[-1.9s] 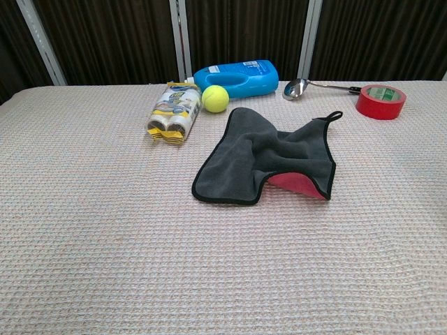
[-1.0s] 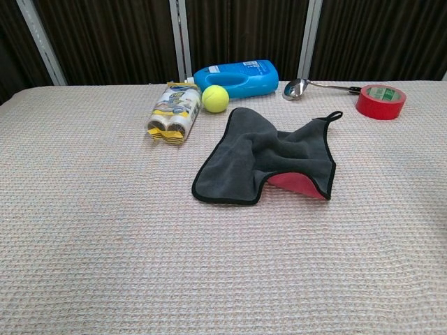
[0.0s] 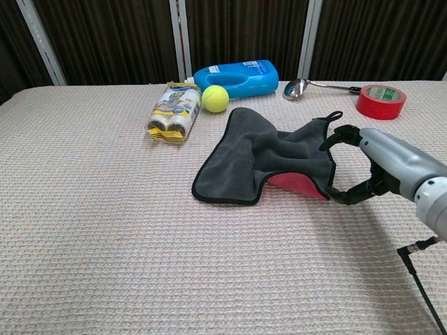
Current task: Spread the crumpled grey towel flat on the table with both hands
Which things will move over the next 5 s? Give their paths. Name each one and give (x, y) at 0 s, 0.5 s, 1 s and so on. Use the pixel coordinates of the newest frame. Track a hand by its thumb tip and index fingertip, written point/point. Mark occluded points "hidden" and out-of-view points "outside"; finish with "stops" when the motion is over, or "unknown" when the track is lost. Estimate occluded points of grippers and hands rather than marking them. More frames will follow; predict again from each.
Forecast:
grey towel with red underside: (265, 158) (265, 158) (265, 158) (266, 157) (265, 156) (262, 152) (260, 145) (256, 121) (247, 105) (242, 98) (245, 100)
left robot hand: outside outside outside outside outside outside outside outside outside (51, 164)/(50, 107) (145, 155)/(135, 117)
right robot hand: (325, 188)/(320, 149) (308, 204)/(309, 157) (314, 199)/(318, 180) (320, 192)/(328, 188) (320, 177)/(331, 175) (316, 147)/(326, 143) (299, 116)/(308, 111) (269, 73)/(277, 67) (248, 40)/(254, 33) (236, 24)/(242, 16) (239, 28)/(246, 21)

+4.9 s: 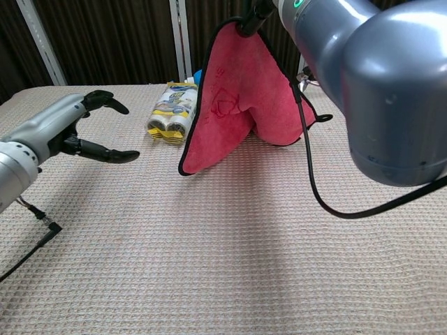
grey towel with red underside: (245, 100) (246, 99) (247, 97) (248, 96) (249, 98) (248, 100) (246, 98) (250, 87) (252, 72) (255, 74) (262, 95)
left robot hand: (139, 154)/(129, 113) (171, 162)/(161, 131) (196, 165)/(188, 148) (190, 148)/(185, 142) (185, 140)/(181, 134) (174, 119)/(170, 111) (171, 75)/(167, 66) (183, 41)/(178, 33) (205, 10)/(201, 5) (224, 5)/(219, 0) (218, 38)/(215, 31)
right robot hand: (239, 29)/(245, 21) (241, 27)/(247, 19) (244, 24)/(251, 17) (251, 23)/(257, 16) (254, 26)/(261, 19) (258, 28)/(265, 21) (273, 29)/(280, 21) (288, 11)/(294, 4) outside outside outside

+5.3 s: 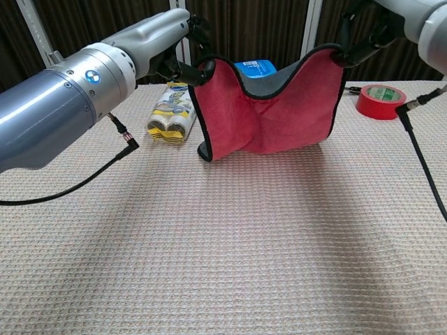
grey towel with red underside: (267, 110) (266, 135) (267, 158) (270, 174) (273, 185) (275, 195) (275, 206) (279, 213) (281, 216) stops
left robot hand: (212, 63)/(209, 54) (192, 112)/(189, 105) (177, 147)/(175, 138) (179, 174)/(178, 165) (185, 191)/(183, 183) (190, 217)/(193, 198) (192, 265)/(211, 195) (181, 278)/(208, 186) (176, 269)/(214, 205) (173, 264)/(223, 240) (174, 293)/(226, 271)
right robot hand: (334, 57)/(344, 50) (353, 107)/(364, 100) (367, 140)/(379, 133) (378, 158)/(389, 151) (375, 184)/(387, 179) (376, 202)/(387, 196) (385, 228)/(387, 206) (401, 242)/(374, 164) (412, 244)/(374, 163) (404, 218)/(374, 146) (405, 214)/(376, 142)

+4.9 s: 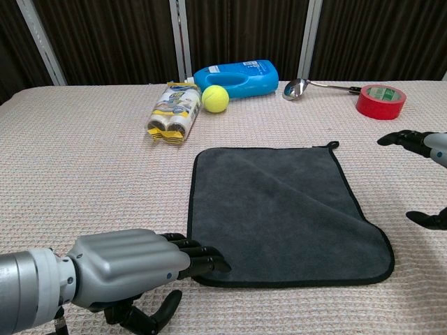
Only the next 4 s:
left robot hand: (180, 291)/(230, 269) (152, 300)/(207, 278) (151, 306)/(209, 285) (173, 290)/(231, 267) (168, 312)/(224, 291) (152, 327)/(213, 304) (166, 308)/(211, 216) (129, 230)/(150, 132) outside
right robot hand: (406, 214)/(377, 142) (401, 214)/(372, 142) (400, 215)/(372, 142) (402, 212)/(376, 139) (407, 214)/(380, 140) (404, 215)/(377, 141) (407, 211)/(381, 137) (442, 196)/(425, 118) outside

